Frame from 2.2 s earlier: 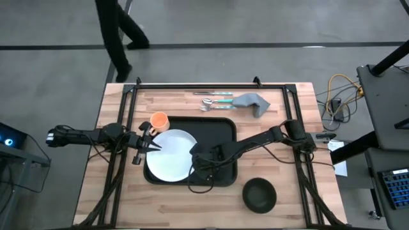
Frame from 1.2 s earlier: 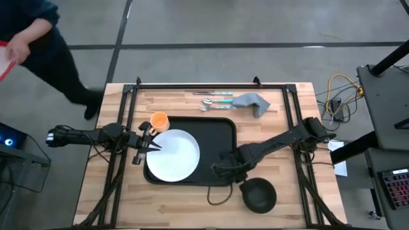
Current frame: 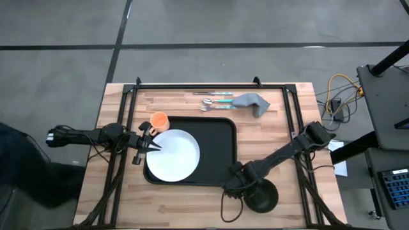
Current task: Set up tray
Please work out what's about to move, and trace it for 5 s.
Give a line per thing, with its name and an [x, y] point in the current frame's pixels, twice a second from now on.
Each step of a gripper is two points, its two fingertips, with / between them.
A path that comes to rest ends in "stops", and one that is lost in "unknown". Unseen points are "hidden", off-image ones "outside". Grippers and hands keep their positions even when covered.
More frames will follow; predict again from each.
black bowl: [261, 195] [261, 199] [260, 203] [255, 199] [243, 190] [231, 180] [221, 167] [215, 159] [210, 155] [206, 148] [207, 145]
robot's right gripper: [247, 190]/[245, 187] [247, 189]/[245, 187] [248, 192]/[247, 190] [246, 188]/[246, 187] [232, 176]/[232, 176] [226, 166]/[226, 166] [220, 152]/[220, 152] [220, 146]/[220, 146] stops

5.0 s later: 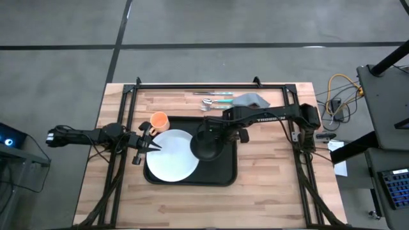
black bowl: [207, 145] [195, 148] [186, 150] [179, 152] [175, 152] stops
robot's right gripper: [223, 144]/[223, 144] [211, 148]/[212, 148] [197, 148]/[197, 148] [194, 147]/[194, 147] [189, 148]/[189, 148] [188, 147]/[188, 147] [187, 148]/[188, 148] [187, 148]/[189, 147] [186, 144]/[188, 144] [186, 140]/[188, 140] [187, 138]/[189, 137]

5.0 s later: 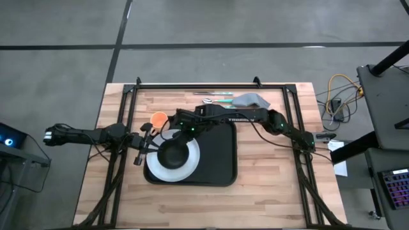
robot's right gripper: [187, 138]/[189, 137] [198, 132]/[199, 130] [210, 121]/[211, 119] [218, 117]/[218, 115] [229, 116]/[230, 114] [236, 117]/[238, 111] [238, 110]/[240, 102] [235, 107]/[238, 99] [237, 109]/[239, 101] [237, 112]/[238, 104] [238, 107]/[240, 102]

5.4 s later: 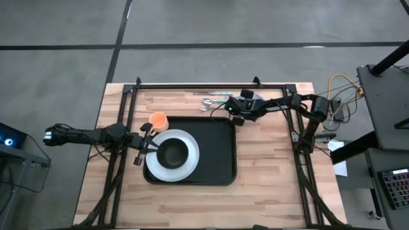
grey cloth napkin: [252, 103] [251, 104] [247, 106] [242, 111] [229, 119] [219, 124] [214, 134] [213, 144] [215, 149] stops
robot's right gripper: [239, 105]/[239, 104] [237, 99]/[237, 99] [236, 100]/[236, 100] [229, 106]/[229, 106] [219, 114]/[219, 114] [210, 129]/[210, 129] [209, 141]/[209, 141] [212, 151]/[212, 151] [215, 161]/[215, 161] [219, 163]/[219, 163] [219, 165]/[219, 161]

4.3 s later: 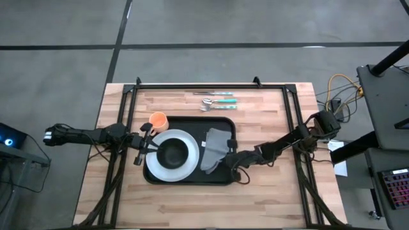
robot's right gripper: [218, 162]/[218, 162] [220, 164]/[220, 163] [225, 168]/[225, 161] [223, 164]/[224, 158] [218, 157]/[219, 149] [220, 154]/[223, 147] [218, 157]/[221, 149] [221, 156]/[222, 148] [218, 153]/[218, 144] [217, 134]/[218, 126] [217, 122]/[219, 114]

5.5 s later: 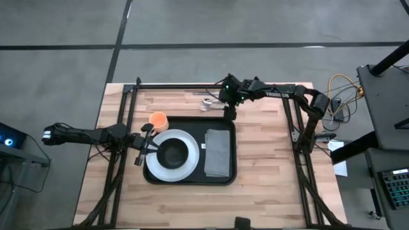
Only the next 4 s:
fork with teal patterned handle: [219, 107] [219, 107] [219, 107] [220, 107] [222, 106] [224, 106] [224, 108] [221, 116] [217, 133]
robot's right gripper: [223, 110]/[224, 103] [224, 112]/[224, 105] [221, 113]/[222, 107] [223, 108]/[223, 108] [225, 107]/[225, 107] [227, 109]/[227, 109] [227, 111]/[227, 111] [223, 117]/[223, 117] [218, 134]/[218, 134]

